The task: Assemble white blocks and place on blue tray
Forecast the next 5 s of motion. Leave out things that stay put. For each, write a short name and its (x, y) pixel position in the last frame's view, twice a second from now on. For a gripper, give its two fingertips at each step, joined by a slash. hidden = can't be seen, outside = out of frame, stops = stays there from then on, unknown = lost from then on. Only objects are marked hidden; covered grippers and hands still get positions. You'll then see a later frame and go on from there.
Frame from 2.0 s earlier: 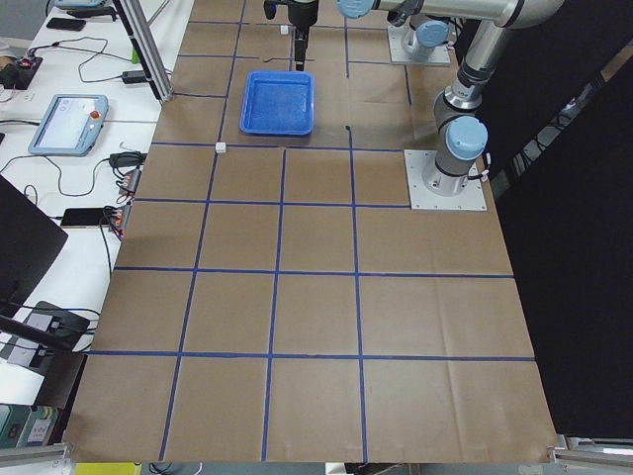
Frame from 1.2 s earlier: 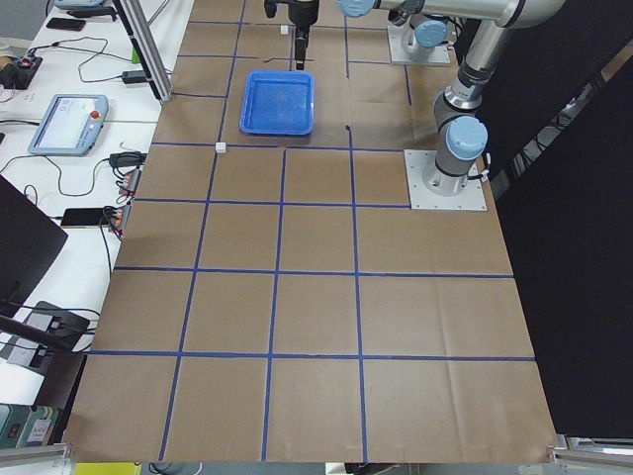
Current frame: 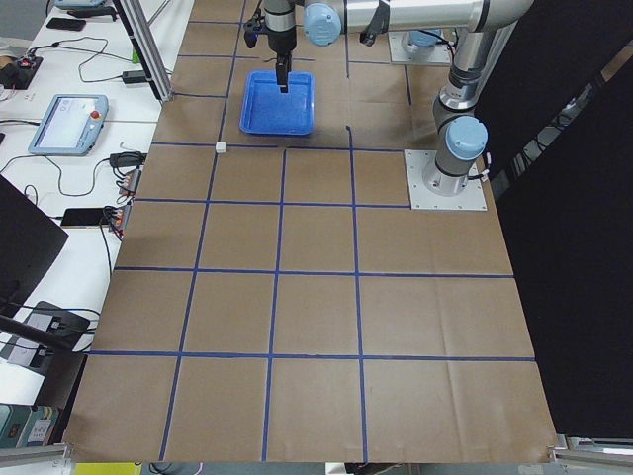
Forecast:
white block: (221, 147) (221, 147) (221, 147) (221, 147) (221, 147) (221, 147) (221, 146) (246, 133) (263, 123) (272, 115) (281, 106)
white block: hidden hidden (284, 30) (284, 30) (284, 30) (284, 30) (284, 30) (284, 30) (284, 26) (283, 20) (283, 14)
robot's left gripper: (285, 92)/(287, 73) (255, 120)/(259, 101) (236, 142)/(239, 124) (224, 151)/(228, 133) (221, 155)/(225, 138) (220, 154)/(222, 147) (221, 152)/(222, 145) (247, 141)/(251, 134) (261, 120)/(268, 116) (272, 109)/(281, 109) (279, 104)/(288, 104)
robot's right gripper: outside outside outside outside (288, 7)/(268, 6) (289, 22)/(270, 22) (292, 27)/(273, 27) (294, 29)/(275, 29) (291, 31)/(279, 31) (287, 29)/(280, 29) (286, 15)/(278, 15)

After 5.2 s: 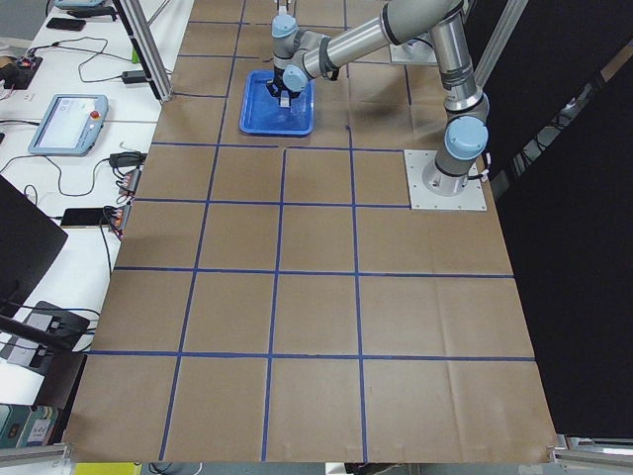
white block: (283, 11) (285, 12) (286, 13) hidden hidden (272, 56) (276, 72) (280, 88) (283, 97) stops
robot's left gripper: (281, 105)/(290, 106) (282, 107)/(290, 108) (273, 103)/(295, 104) (274, 94)/(298, 93) (286, 80)/(312, 76) (292, 69)/(319, 65) (298, 71)/(323, 60) (304, 70)/(319, 54) (307, 68)/(312, 49) (308, 68)/(311, 49) (313, 67)/(313, 48)
robot's right gripper: (287, 13)/(280, 13) (291, 15)/(283, 15) (290, 17)/(282, 17) (286, 23)/(278, 23) (279, 35)/(271, 35) (278, 58)/(269, 57) (283, 83)/(274, 82) (286, 95)/(278, 94) (289, 99)/(281, 98) stops

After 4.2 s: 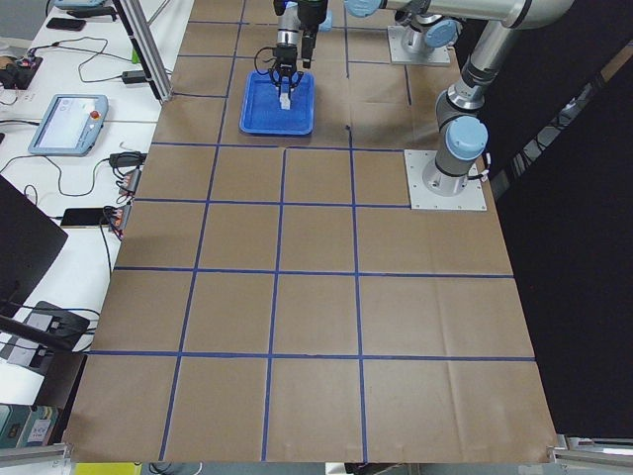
robot's right gripper: (289, 100)/(281, 99) (289, 100)/(281, 99) (291, 100)/(283, 99) (291, 100)/(283, 99) (291, 101)/(283, 100) (292, 101)/(283, 100) (292, 101)/(283, 100) (293, 101)/(282, 100) (295, 95)/(273, 92) (292, 73)/(272, 70) (295, 38)/(279, 33)

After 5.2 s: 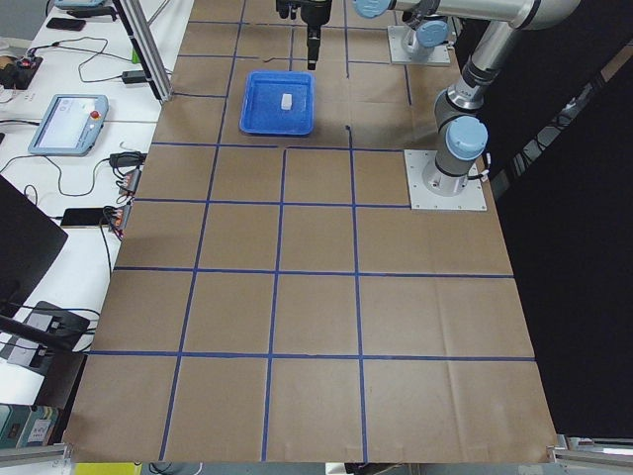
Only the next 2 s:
robot's right gripper: (293, 21)/(280, 14) outside outside stops

